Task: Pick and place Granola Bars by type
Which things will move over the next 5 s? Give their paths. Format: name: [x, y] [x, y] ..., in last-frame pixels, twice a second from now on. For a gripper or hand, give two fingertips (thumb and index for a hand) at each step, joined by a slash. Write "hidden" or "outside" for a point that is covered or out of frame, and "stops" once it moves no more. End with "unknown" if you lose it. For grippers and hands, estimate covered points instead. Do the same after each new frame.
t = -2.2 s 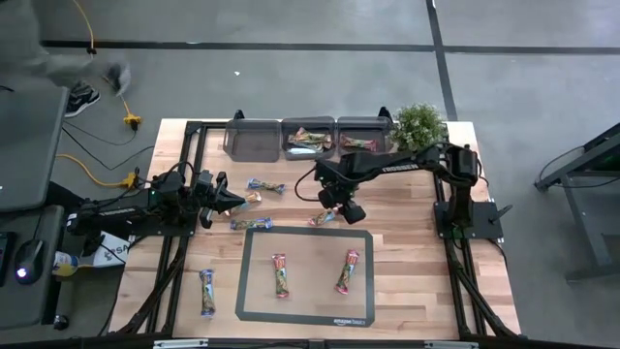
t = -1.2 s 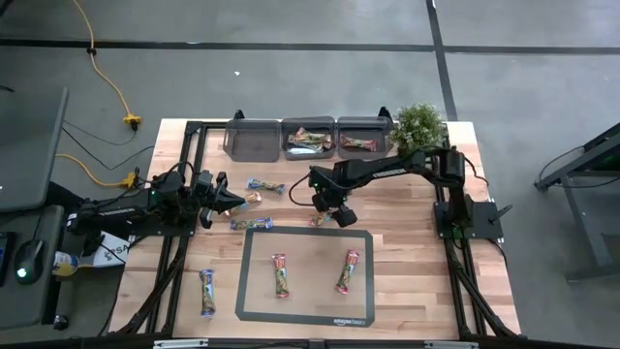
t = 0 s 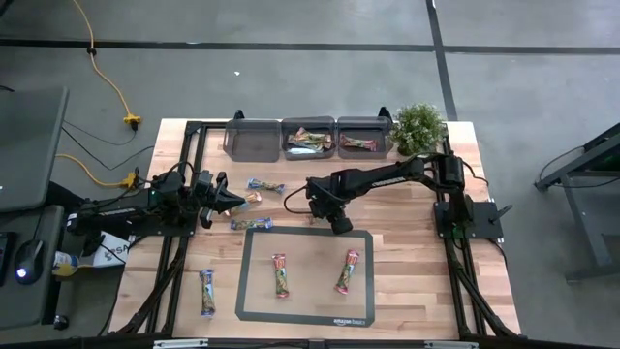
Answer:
red-ended granola bar: [324, 217] [321, 217] [318, 216] [307, 214] [278, 198] [258, 173] [258, 146] [279, 75] [308, 99] [336, 122] [359, 142]
robot's right gripper: [330, 225]/[327, 219] [329, 223]/[328, 220] [323, 219]/[323, 216] [316, 220]/[315, 218] [283, 206]/[282, 204] [262, 179]/[261, 177] [260, 152]/[259, 150] [287, 85]/[288, 83] [340, 70]/[341, 69] [362, 113]/[363, 112] [374, 144]/[374, 142]

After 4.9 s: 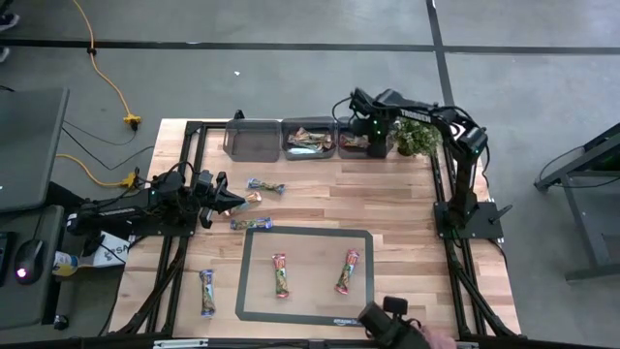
hand on the right: [422, 339]/[413, 325] [418, 338]/[407, 322] [413, 336]/[401, 319] outside outside outside outside outside outside outside outside
robot's right gripper: [376, 142]/[376, 141] [364, 146]/[364, 144] [364, 144]/[364, 137] [337, 119]/[339, 111] [311, 132]/[309, 125] [325, 194]/[318, 193] [338, 267]/[335, 259] [346, 314]/[347, 301] [333, 295]/[343, 289] [336, 281]/[349, 278] [339, 270]/[356, 269]

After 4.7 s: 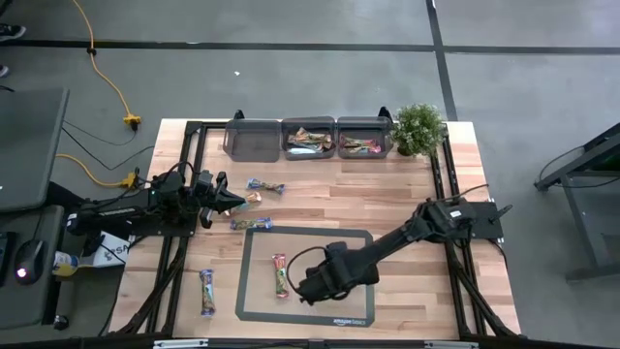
red-ended granola bar: hidden [347, 271] [347, 271] [347, 271] [347, 271] [347, 271] [346, 271] [342, 269] [322, 261] [293, 251] [282, 218]
robot's right gripper: [335, 277]/[352, 274] [332, 273]/[349, 272] [343, 267]/[361, 267] [341, 270]/[357, 272] [336, 264]/[353, 266] [338, 269]/[353, 271] [344, 270]/[351, 270] [341, 266]/[346, 266] [323, 263]/[326, 262] [287, 275]/[289, 272] [254, 258]/[255, 255]

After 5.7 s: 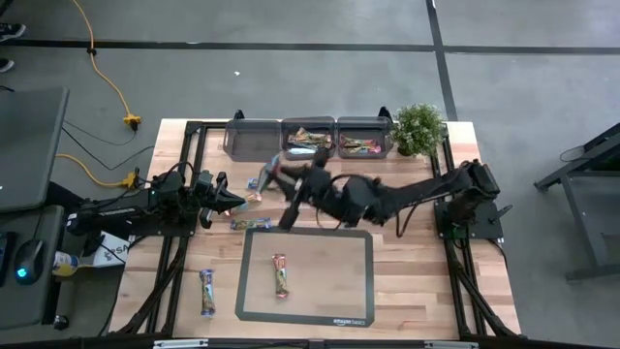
red-ended granola bar: [268, 173] [320, 104] [355, 75] [363, 104] [371, 133] [373, 136] [367, 133] [364, 132] [361, 132] hidden hidden
hand on the right: outside outside outside outside [411, 346]/[406, 334] [416, 338]/[408, 324] [406, 329]/[398, 316] [400, 324]/[391, 310] [402, 324]/[394, 308] outside outside
robot's right gripper: [266, 170]/[268, 166] [324, 89]/[328, 87] [355, 73]/[358, 71] [367, 102]/[369, 100] [361, 129]/[362, 127] [363, 129]/[364, 127] [363, 136]/[363, 134] [358, 130]/[357, 128] [359, 132]/[359, 127] [359, 135]/[359, 127] [346, 142]/[348, 134]

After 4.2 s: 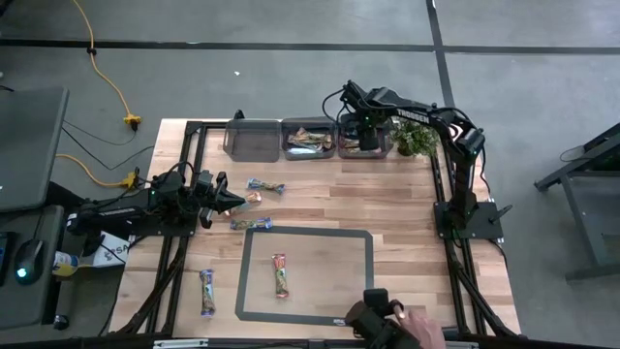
robot's right gripper: [362, 132]/[361, 125] [354, 136]/[354, 128] [340, 145]/[343, 136] [330, 165]/[334, 158] [309, 217]/[313, 210] [271, 248]/[275, 241] [244, 250]/[247, 243] [222, 269]/[225, 262] [216, 278]/[218, 271] [248, 267]/[254, 264] [246, 269]/[250, 264]

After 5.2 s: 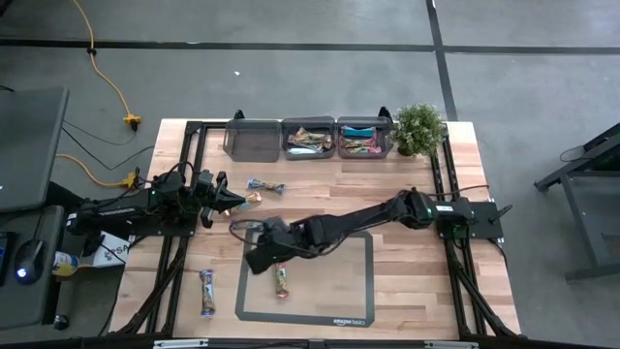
red-ended granola bar: [280, 275] [280, 275] [280, 275] [280, 275] [280, 275] [279, 276] [279, 276] [278, 276] [278, 276] [277, 276] [267, 271]
robot's right gripper: [258, 256]/[264, 253] [268, 253]/[277, 250] [271, 275]/[285, 269] [270, 280]/[284, 274] [272, 278]/[286, 272] [269, 278]/[283, 273] [271, 279]/[284, 274] [275, 278]/[283, 275] [275, 278]/[280, 277] [272, 276]/[276, 274] [260, 272]/[264, 270]

